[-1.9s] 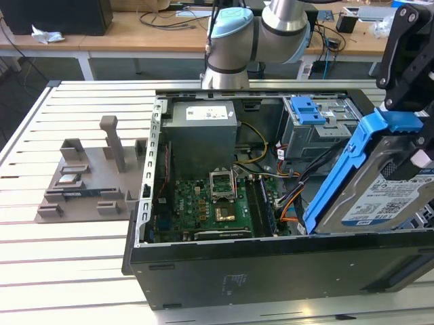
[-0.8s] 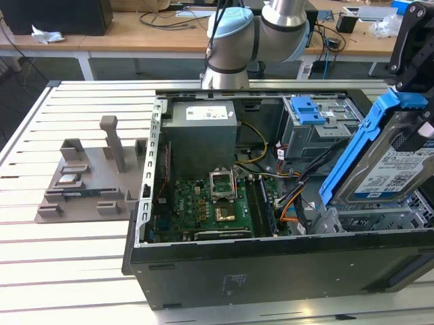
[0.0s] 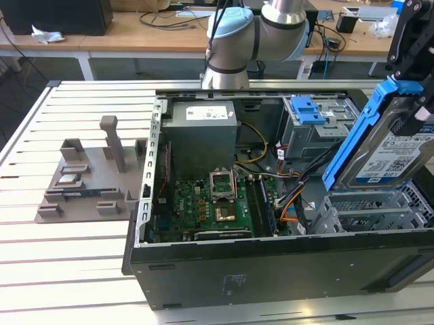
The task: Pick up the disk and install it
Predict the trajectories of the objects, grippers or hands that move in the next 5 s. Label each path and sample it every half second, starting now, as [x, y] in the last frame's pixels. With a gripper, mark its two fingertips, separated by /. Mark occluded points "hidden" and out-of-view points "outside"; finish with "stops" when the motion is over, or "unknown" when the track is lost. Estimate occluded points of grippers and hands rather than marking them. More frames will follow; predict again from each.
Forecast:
hard disk in blue caddy: [395, 137] [392, 131] [389, 127] [388, 126] [393, 130] [396, 134] [399, 137] [401, 140] [404, 144] [405, 147] [401, 152]
gripper: [383, 116]/[395, 133] [378, 110]/[391, 126] [375, 105]/[387, 121] [374, 104]/[385, 120] [378, 107]/[390, 122] [385, 113]/[398, 129] [390, 117]/[402, 134] [394, 124]/[407, 140] stops

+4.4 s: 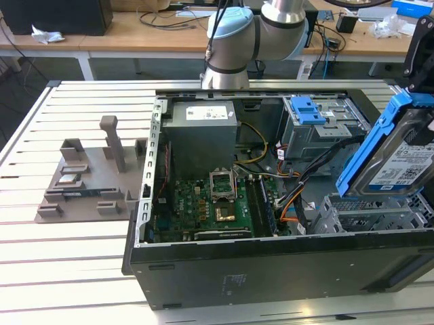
hard disk in blue caddy: [406, 146] [402, 151] [398, 156] [395, 161] [391, 167] [387, 172] [376, 190] [362, 211] [354, 223] stops
gripper: [396, 125]/[408, 141] [395, 126]/[407, 142] [391, 132]/[403, 148] [387, 138]/[398, 154] [384, 143]/[395, 160] [380, 149]/[390, 165] [378, 147]/[392, 168] [384, 157]/[385, 159] [384, 158]/[384, 158] [395, 154]/[395, 155] [397, 155]/[398, 155]

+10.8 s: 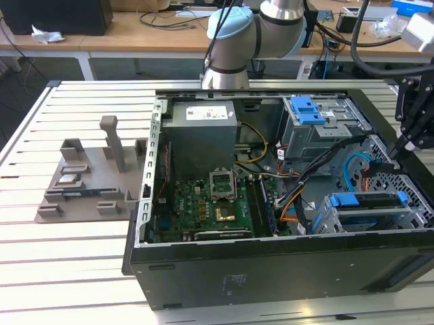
black power connector with red wires: [382, 168] [382, 168] [382, 168] [382, 168] [382, 168] [381, 169] [382, 170] [382, 181] [382, 189] stops
gripper: [392, 157]/[392, 157] [390, 157]/[390, 157] [387, 152]/[393, 162] [380, 157]/[388, 170] [377, 161]/[386, 173] [380, 166]/[382, 169] [383, 171]/[385, 174] [383, 185]/[385, 188] [381, 187]/[383, 191] [380, 188]/[382, 192] [378, 191]/[381, 194]

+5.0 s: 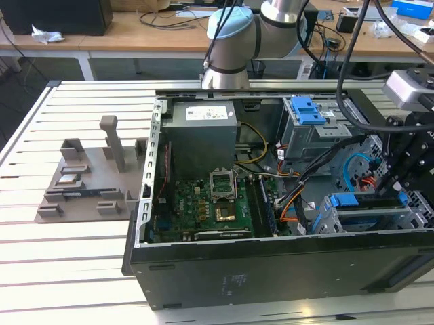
gripper: [378, 191]/[381, 194] [377, 192]/[380, 196] [378, 188]/[383, 195] [385, 178]/[390, 184] [397, 166]/[397, 167] [403, 158]/[403, 159] [403, 158]/[403, 159] [403, 158]/[403, 158] [403, 158]/[403, 159] [398, 151]/[409, 165] [397, 153]/[407, 167]

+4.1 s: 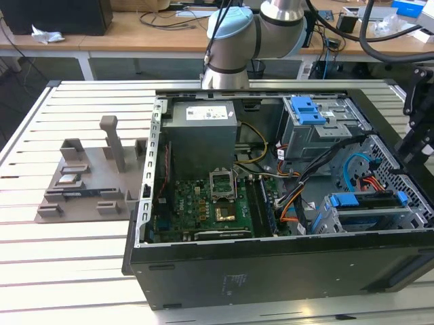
gripper: [400, 155]/[406, 162] [398, 151]/[409, 165] [396, 153]/[407, 167] [395, 154]/[406, 168] [393, 157]/[404, 171] [386, 154]/[396, 167] [369, 159]/[378, 172] [368, 159]/[376, 172] [368, 159]/[376, 171] [371, 164]/[373, 167] [371, 164]/[373, 167]

